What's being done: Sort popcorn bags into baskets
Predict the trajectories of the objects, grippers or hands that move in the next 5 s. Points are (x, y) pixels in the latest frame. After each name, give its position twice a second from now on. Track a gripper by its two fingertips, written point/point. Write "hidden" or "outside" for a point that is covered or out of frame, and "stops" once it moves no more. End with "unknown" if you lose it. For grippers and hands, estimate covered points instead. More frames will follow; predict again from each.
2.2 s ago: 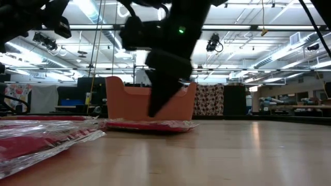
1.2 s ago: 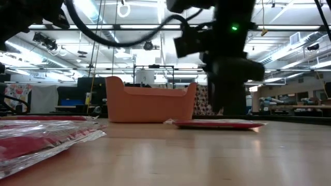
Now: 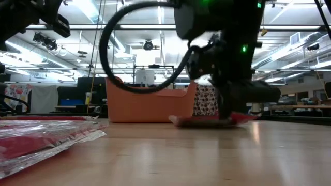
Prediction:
red wrapped popcorn bag: (214, 120) (191, 88) (162, 71) (143, 76) hidden hidden hidden hidden hidden hidden hidden
red wrapped popcorn bag: (48, 119) (48, 119) (48, 119) (48, 119) (48, 119) (48, 119) (48, 119) (48, 119) (48, 119) (51, 114) (58, 106)
robot's left gripper: outside outside outside (70, 15)/(61, 5) (70, 30)/(62, 21) (72, 22)/(64, 13) (85, 50)/(82, 43) (74, 83)/(70, 79) (61, 97)/(54, 101) (59, 110)/(52, 118) (48, 121)/(48, 122)
robot's right gripper: (223, 119)/(223, 118) (200, 78)/(200, 77) (163, 52)/(163, 52) (151, 81)/(151, 80) (161, 78)/(161, 76) (168, 64)/(168, 62) (189, 80)/(188, 76) (192, 82)/(192, 78) (191, 84)/(191, 80) (188, 81)/(187, 78) (187, 80)/(187, 78)

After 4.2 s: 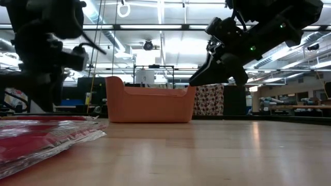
red wrapped popcorn bag: (48, 119) (54, 111) (61, 102) (115, 72) (149, 67) (149, 86) (149, 94) stops
red wrapped popcorn bag: (44, 128) (44, 128) (44, 128) (44, 128) (44, 128) (44, 128) (50, 127) (61, 126) (71, 124) (76, 123) (76, 123)
robot's left gripper: (59, 104)/(51, 111) (55, 116)/(48, 124) (48, 110)/(48, 110) (125, 43)/(125, 43) (155, 48)/(155, 48) (145, 81)/(146, 82) (132, 70)/(129, 64) (49, 93)/(30, 90) (73, 114)/(61, 121) (75, 103)/(62, 109) (69, 105)/(52, 114)
robot's right gripper: (190, 84)/(190, 81) (188, 81)/(187, 78) (187, 81)/(187, 78) (198, 89)/(197, 86) (201, 84)/(200, 81) (203, 86)/(202, 84) (204, 88)/(203, 86) (201, 84)/(200, 81) (201, 83)/(200, 81) (201, 83)/(200, 81) (199, 80)/(198, 79)

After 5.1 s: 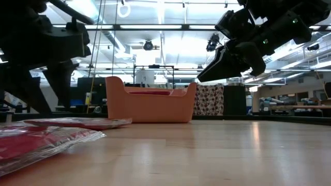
red wrapped popcorn bag: (76, 123) (74, 119) (73, 115) (134, 72) (152, 64) (148, 82) (147, 89) stops
red wrapped popcorn bag: (32, 145) (32, 145) (32, 145) (32, 145) (32, 145) (32, 145) (32, 145) (33, 140) (42, 133) (56, 127) (71, 120)
robot's left gripper: (68, 105)/(52, 114) (63, 118)/(46, 128) (64, 110)/(63, 111) (135, 44)/(135, 44) (141, 60)/(141, 60) (146, 65)/(147, 63) (117, 46)/(111, 31) outside (68, 98)/(58, 103) (64, 98)/(51, 108) (56, 116)/(42, 128)
robot's right gripper: (199, 79)/(198, 78) (199, 79)/(198, 78) (199, 79)/(198, 78) (201, 82)/(199, 80) (201, 83)/(200, 81) (202, 85)/(201, 83) (204, 87)/(202, 85) (203, 86)/(201, 84) stops

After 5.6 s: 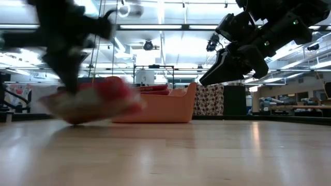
red wrapped popcorn bag: (92, 101) (145, 37) (145, 54) (146, 71) (146, 85) stops
robot's left gripper: (72, 94)/(72, 94) (134, 32)/(134, 32) (135, 76)/(135, 76) (132, 75)/(133, 74) (128, 63)/(129, 60) (116, 54)/(116, 50) (101, 51)/(101, 46) (90, 42)/(88, 38) (85, 39)/(83, 37) stops
robot's right gripper: (201, 83)/(200, 81) (201, 83)/(200, 81) (202, 84)/(200, 82) (209, 85)/(208, 84) (220, 61)/(219, 64) (226, 51)/(225, 53) (238, 42)/(237, 44) (248, 45)/(248, 47) (252, 41)/(252, 44) stops

